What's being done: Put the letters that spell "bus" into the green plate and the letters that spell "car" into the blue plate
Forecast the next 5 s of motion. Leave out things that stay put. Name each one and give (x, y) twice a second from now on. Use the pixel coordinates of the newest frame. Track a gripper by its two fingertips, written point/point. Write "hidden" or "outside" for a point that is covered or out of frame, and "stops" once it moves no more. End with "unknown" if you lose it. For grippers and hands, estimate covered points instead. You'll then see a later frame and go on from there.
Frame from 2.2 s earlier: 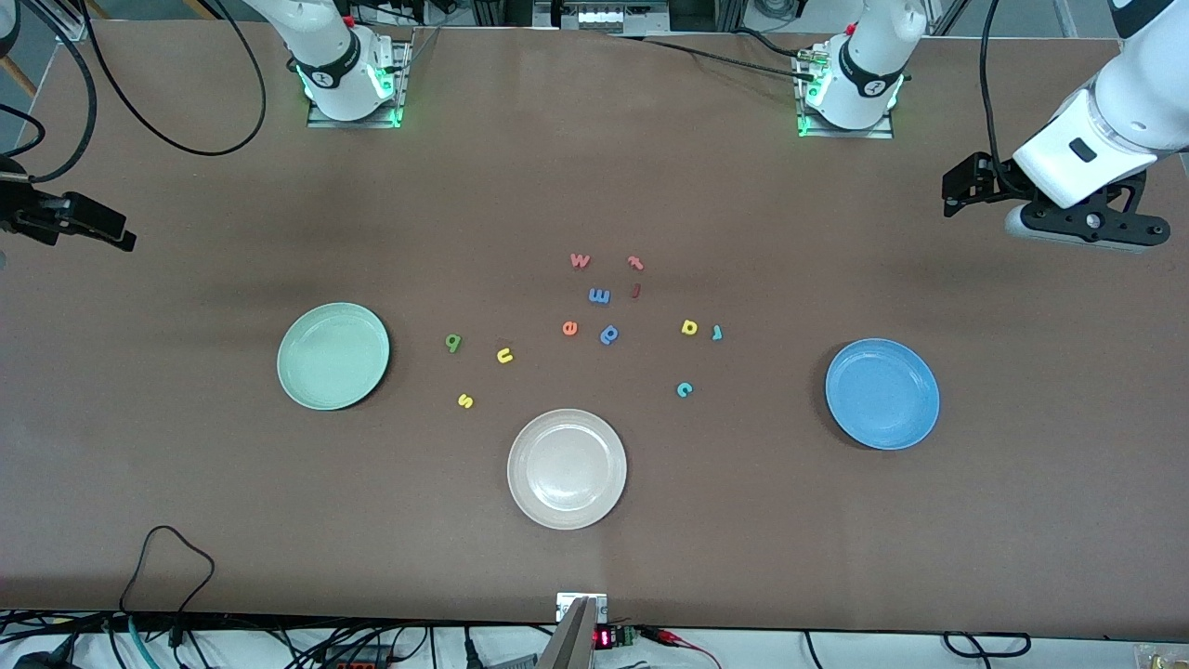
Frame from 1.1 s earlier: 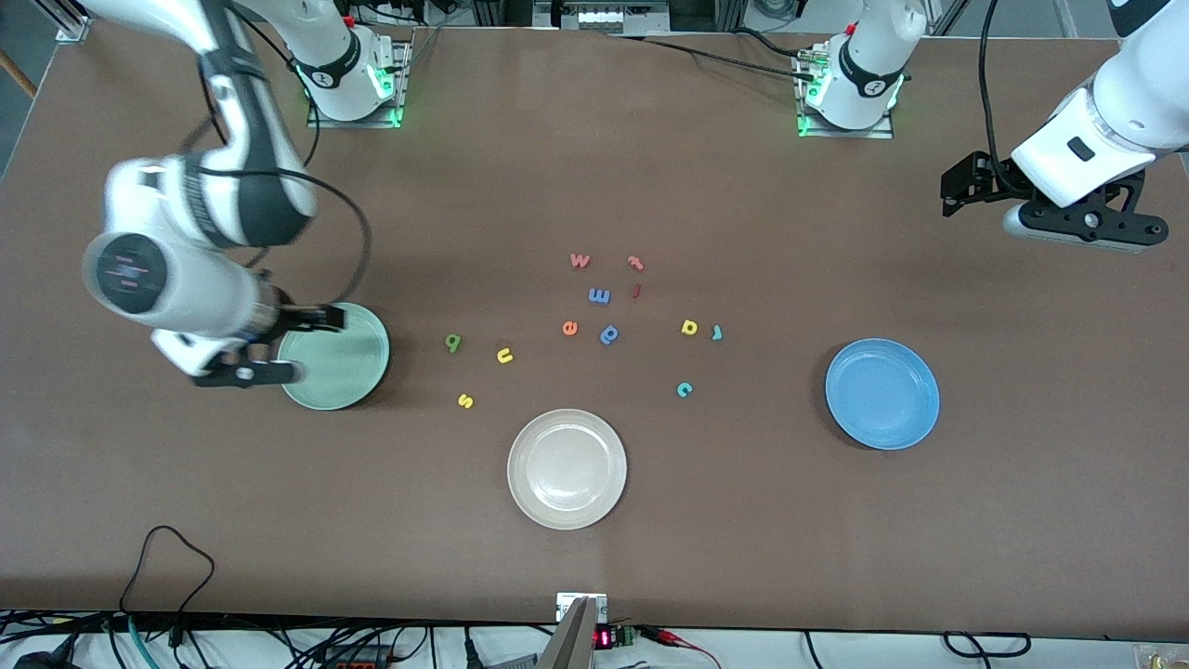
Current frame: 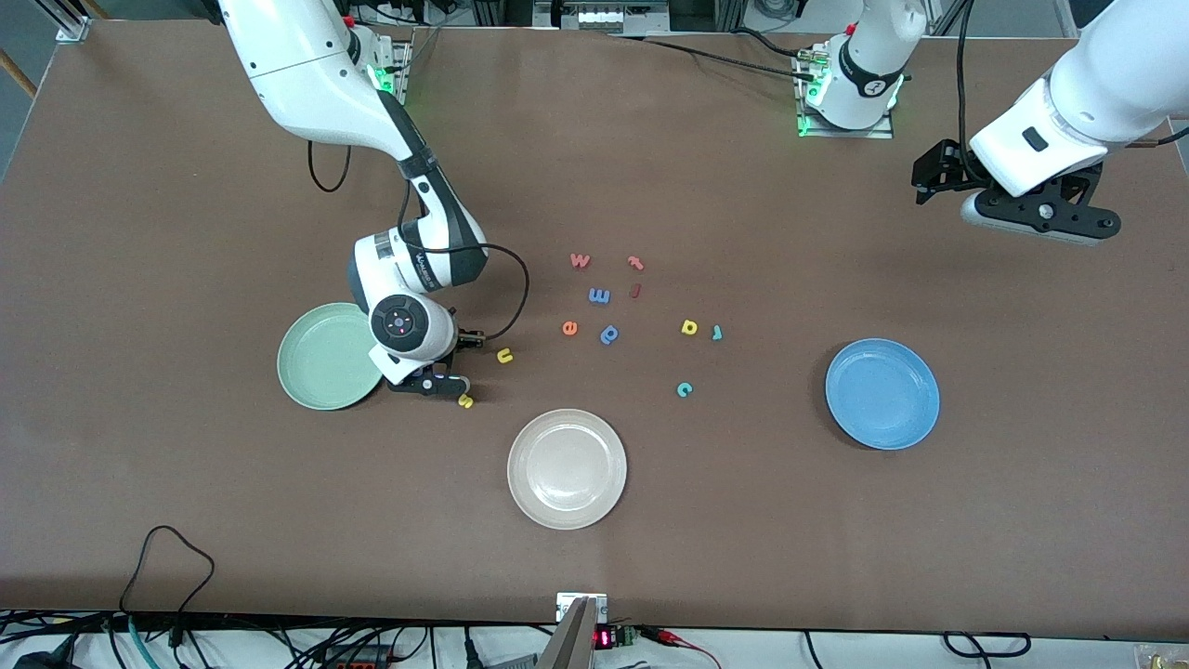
yellow letter a: (689, 327) (689, 327) (689, 327) hidden hidden hidden hidden hidden hidden hidden (868, 357)
robot's left gripper: (920, 199)/(995, 213) (837, 257)/(897, 274) (746, 331)/(796, 353) (689, 324)/(725, 345) (677, 313)/(700, 343) (681, 318)/(696, 341) (690, 329)/(698, 342) (799, 344)/(812, 357) (869, 368)/(884, 379) (816, 340)/(858, 370) (729, 325)/(766, 342)
robot's right gripper: (430, 339)/(467, 342) (439, 339)/(470, 343) (444, 341)/(462, 343) (441, 341)/(456, 343) (351, 349)/(367, 350) (329, 355)/(344, 356) (326, 362)/(360, 363) (388, 369)/(420, 368) (427, 378)/(454, 376) (448, 391)/(474, 387) (451, 395)/(476, 391)

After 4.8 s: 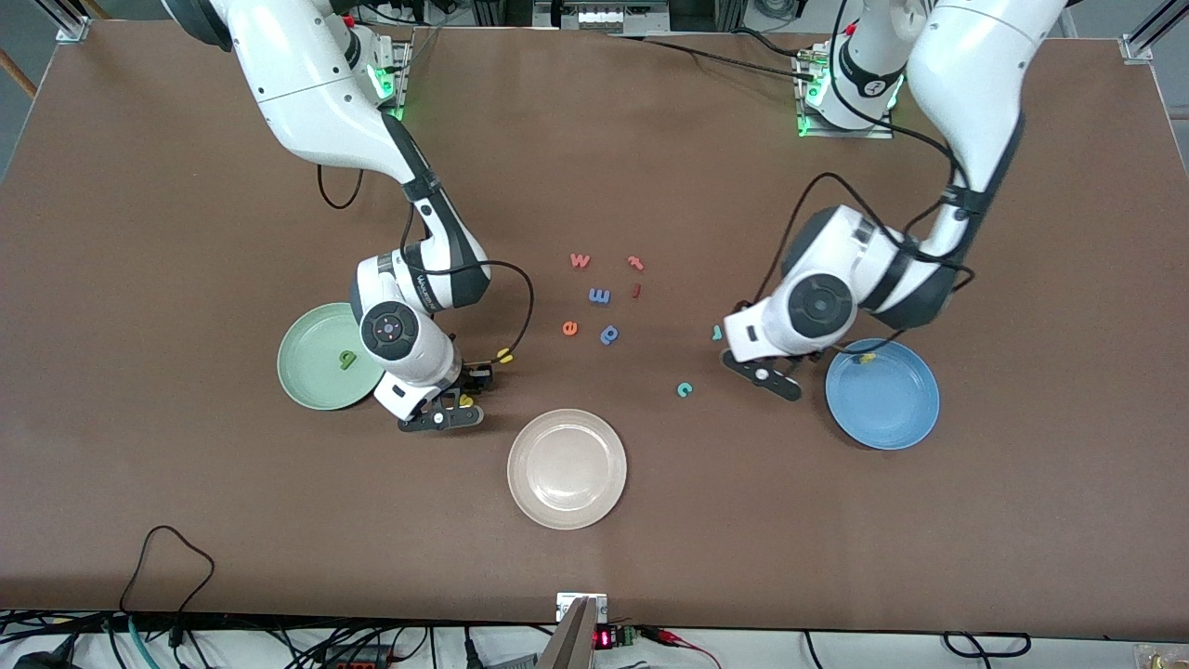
yellow letter s: (466, 401) (466, 401) (466, 401) (466, 401) hidden hidden hidden hidden hidden (368, 359) (368, 359)
teal letter r: (717, 333) hidden hidden hidden hidden hidden (860, 398) (860, 398) (860, 398) (860, 398) hidden
robot's left gripper: (750, 324)/(796, 348) (719, 326)/(744, 334) (704, 328)/(726, 335) (715, 331)/(723, 334) (802, 344)/(812, 347) (849, 374)/(875, 384) (752, 362)/(802, 387) (675, 374)/(710, 398) (668, 375)/(696, 397) (694, 389)/(704, 397) (828, 391)/(840, 399)
robot's right gripper: (450, 393)/(475, 389) (452, 398)/(477, 395) (454, 401)/(475, 399) (456, 402)/(470, 401) (451, 403)/(465, 401) (383, 384)/(398, 383) (350, 366)/(365, 365) (352, 354)/(369, 352) (356, 363)/(405, 358) (446, 348)/(488, 346) (471, 347)/(505, 345)

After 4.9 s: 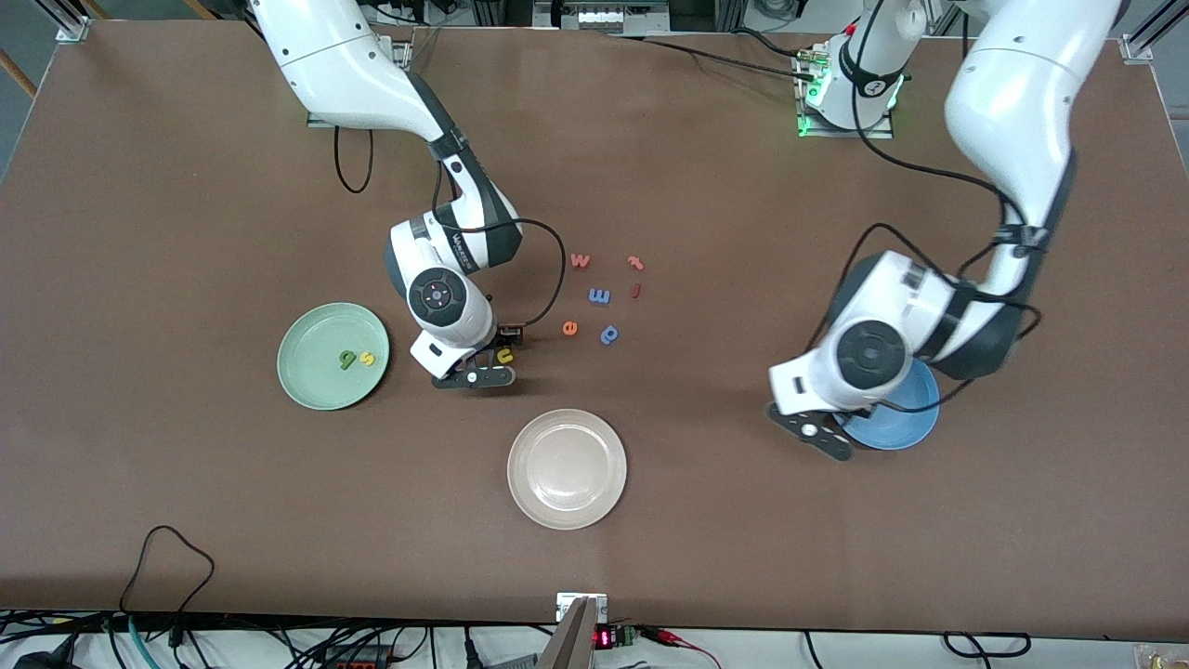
yellow letter u: (505, 355) (505, 355) (505, 355) hidden hidden hidden hidden hidden hidden hidden (325, 361)
robot's left gripper: (814, 390)/(826, 398) (881, 389)/(896, 397) (867, 381)/(911, 404) (889, 324)/(957, 341) (965, 282)/(1041, 284) (990, 262)/(1066, 265) (989, 243)/(1066, 248) (989, 229)/(1067, 236) (990, 227)/(1067, 234) (989, 225)/(1067, 231) (962, 231)/(1037, 240)
robot's right gripper: (471, 346)/(506, 344) (475, 355)/(508, 353) (481, 360)/(514, 358) (493, 359)/(522, 356) (494, 362)/(514, 360) (496, 363)/(511, 361) (413, 354)/(428, 353) (351, 361)/(366, 358) (333, 350)/(348, 347) (309, 356)/(325, 353) (290, 362)/(340, 357)

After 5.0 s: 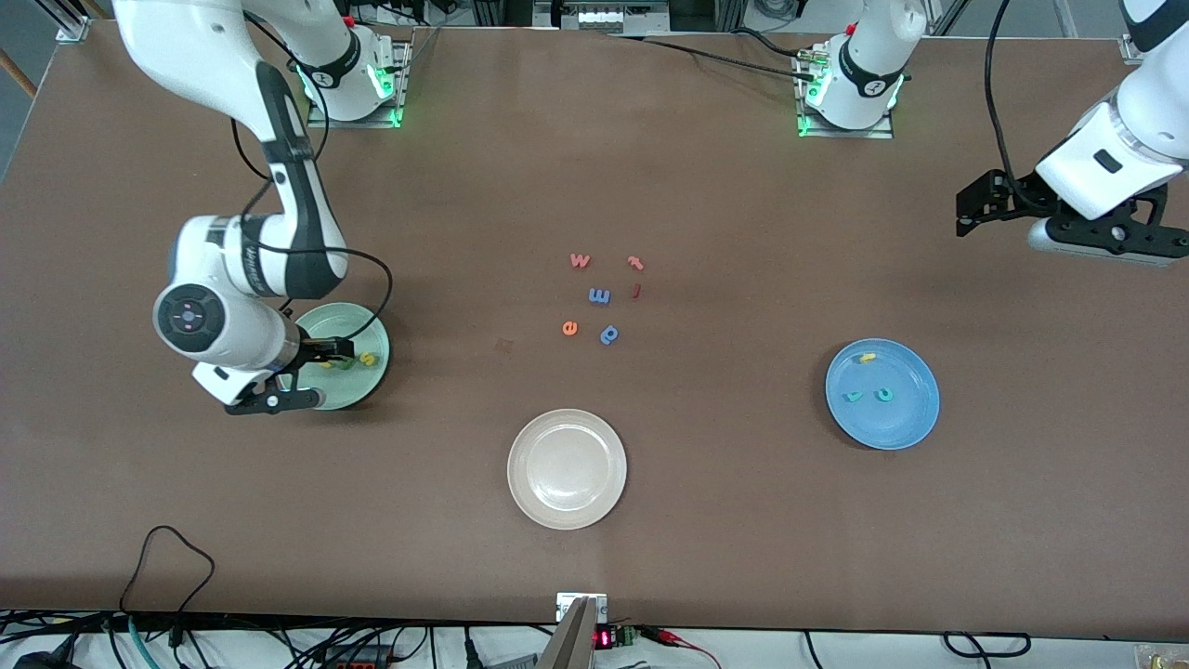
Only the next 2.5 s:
robot's right gripper: (288, 361)/(340, 356) (216, 327)/(282, 331) (69, 283)/(136, 293) (25, 261)/(96, 267) (52, 258)/(123, 262) (60, 225)/(130, 228)

